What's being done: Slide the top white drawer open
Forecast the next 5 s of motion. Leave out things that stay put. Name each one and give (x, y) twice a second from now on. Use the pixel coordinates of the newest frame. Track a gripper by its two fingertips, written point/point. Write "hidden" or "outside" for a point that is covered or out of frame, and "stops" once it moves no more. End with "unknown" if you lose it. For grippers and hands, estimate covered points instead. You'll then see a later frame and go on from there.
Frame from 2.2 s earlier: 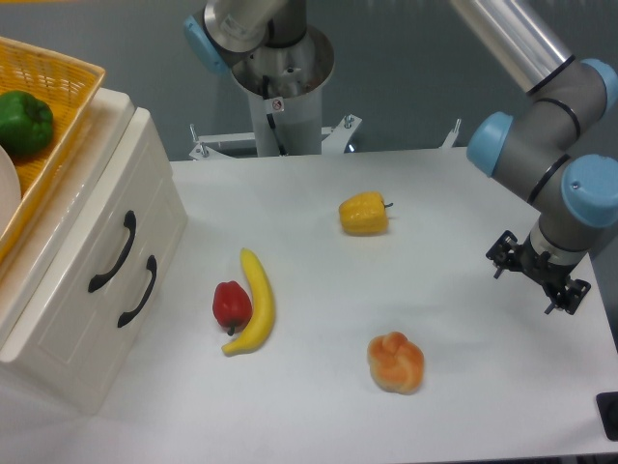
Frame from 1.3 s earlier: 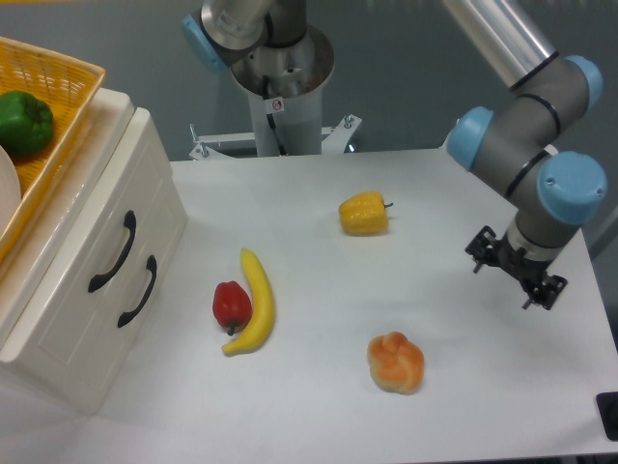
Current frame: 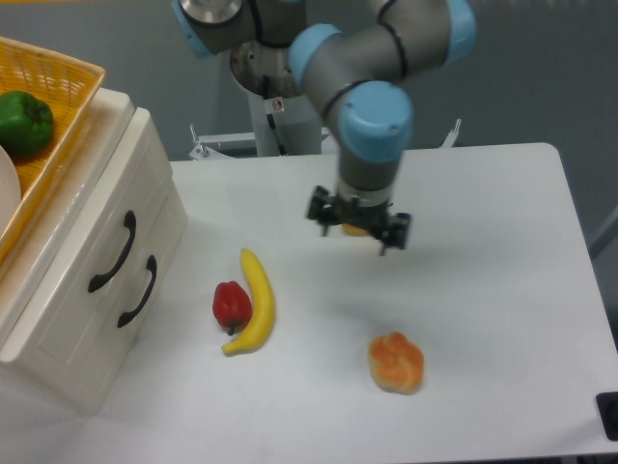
white drawer with black handle: (60, 242) (60, 242) (60, 242) (60, 242) (60, 242) (60, 242) (60, 242) (65, 243) (71, 245) (75, 245) (80, 247)
gripper: (379, 245)/(326, 228) (275, 265)/(221, 245) (195, 260)/(141, 231) (184, 268)/(131, 239) (173, 274)/(121, 244) (172, 275)/(120, 246) (171, 280)/(119, 251) (175, 287)/(124, 257) (184, 287)/(134, 257) (193, 286)/(143, 257) (197, 288)/(146, 259)

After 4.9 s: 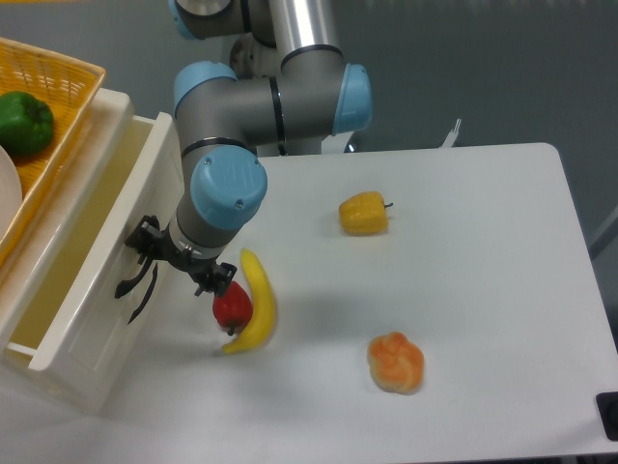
white drawer with black handle: (79, 246) (83, 248) (87, 250) (90, 251) (96, 252) (105, 254) (113, 256) (119, 258) (123, 260) stops
gripper: (197, 288)/(146, 259) (204, 292)/(152, 263) (210, 295)/(158, 266) (212, 294)/(159, 266) (223, 296)/(171, 268) (235, 297)/(183, 269) (248, 299)/(196, 271) (263, 302)/(211, 275) (271, 303)/(218, 276) (285, 304)/(231, 278) (343, 327)/(287, 305)

